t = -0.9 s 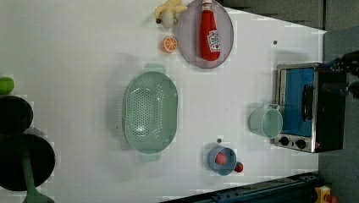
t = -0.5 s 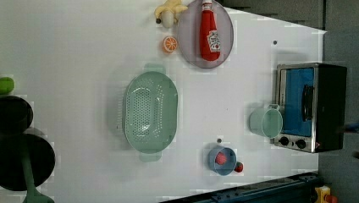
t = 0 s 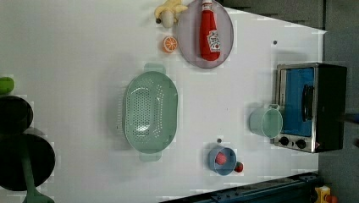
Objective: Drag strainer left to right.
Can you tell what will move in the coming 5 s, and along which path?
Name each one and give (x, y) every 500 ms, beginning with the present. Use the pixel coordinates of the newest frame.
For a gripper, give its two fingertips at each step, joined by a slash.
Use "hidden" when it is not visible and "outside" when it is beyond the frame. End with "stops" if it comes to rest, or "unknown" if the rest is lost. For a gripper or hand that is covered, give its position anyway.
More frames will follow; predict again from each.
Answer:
green oval strainer: (150, 112) (150, 112) (150, 112) (150, 112) (152, 112) (157, 113) (168, 113) (192, 112) (218, 110) (229, 108) (237, 108)
black robot gripper: (338, 117)/(356, 123) (221, 120)/(241, 140) (158, 111)/(172, 141) (152, 102)/(160, 131) (155, 100)/(159, 126) (159, 100)/(163, 126) (177, 98)/(179, 124) (194, 97)/(196, 122) (218, 95)/(221, 118) (231, 94)/(232, 116) (240, 94)/(242, 116)

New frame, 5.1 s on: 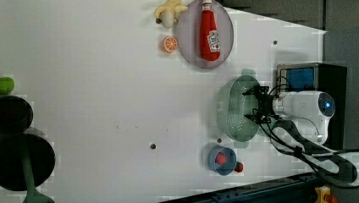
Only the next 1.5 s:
black robot gripper: (242, 94)/(244, 116) (253, 97)/(260, 120) (286, 94)/(295, 116) (306, 108)/(314, 112)

